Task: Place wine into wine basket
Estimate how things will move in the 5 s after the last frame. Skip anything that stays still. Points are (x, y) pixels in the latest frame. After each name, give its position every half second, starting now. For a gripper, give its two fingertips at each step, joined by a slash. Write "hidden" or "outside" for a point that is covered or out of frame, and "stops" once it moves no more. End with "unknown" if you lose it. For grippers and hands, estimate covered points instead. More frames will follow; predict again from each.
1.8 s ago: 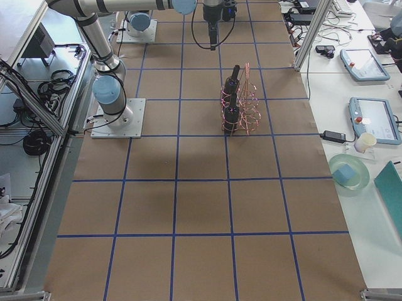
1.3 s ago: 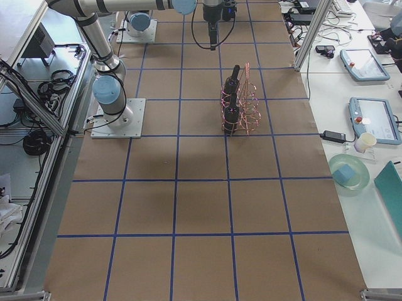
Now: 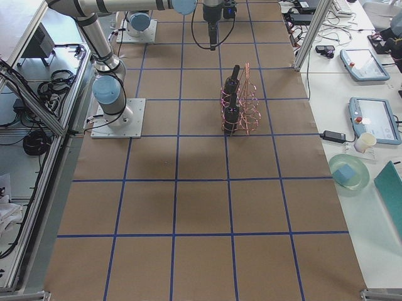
dark wine bottle: hidden hidden hidden hidden (200, 41) (198, 43) (197, 46) (195, 48) stops
robot's left gripper: outside outside outside (210, 10)/(210, 13) (198, 22)/(198, 26) (195, 27)/(195, 30) (194, 29)/(194, 33) (194, 30)/(194, 34) (197, 22)/(195, 31) (206, 3)/(206, 11) outside

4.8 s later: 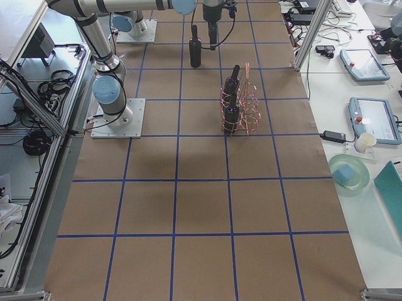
robot's right gripper: (212, 39)/(212, 51) (212, 39)/(212, 51) (212, 39)/(212, 51) (211, 39)/(212, 51) (212, 39)/(212, 51) (214, 36)/(215, 48) (211, 18)/(209, 28) (196, 20)/(193, 29) (191, 24)/(188, 32) (192, 27)/(191, 31) (193, 27)/(192, 31)

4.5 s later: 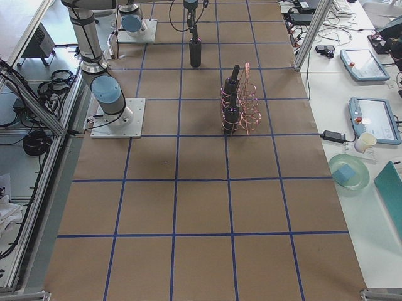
dark wine bottle: (195, 50) (195, 50) (195, 50) (195, 50) (195, 51) (201, 51) (205, 63) (218, 72) (231, 80) (231, 86) (232, 93)
robot's right gripper: (192, 27)/(191, 31) (193, 27)/(192, 31) (195, 25)/(192, 33) (196, 28)/(195, 34) (196, 30)/(196, 33) (202, 28)/(201, 32) (207, 40)/(208, 44) (220, 52)/(221, 57) (236, 57)/(237, 62) (238, 65)/(239, 70) (236, 73)/(237, 78)

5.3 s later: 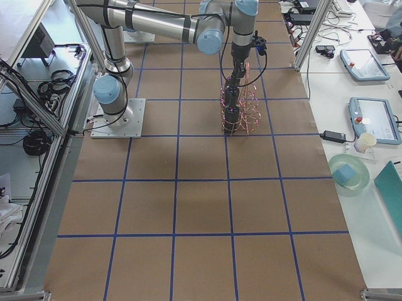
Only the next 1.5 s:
robot's right gripper: (235, 78)/(236, 83) (235, 68)/(237, 78) (225, 41)/(226, 54) (218, 27)/(217, 40)

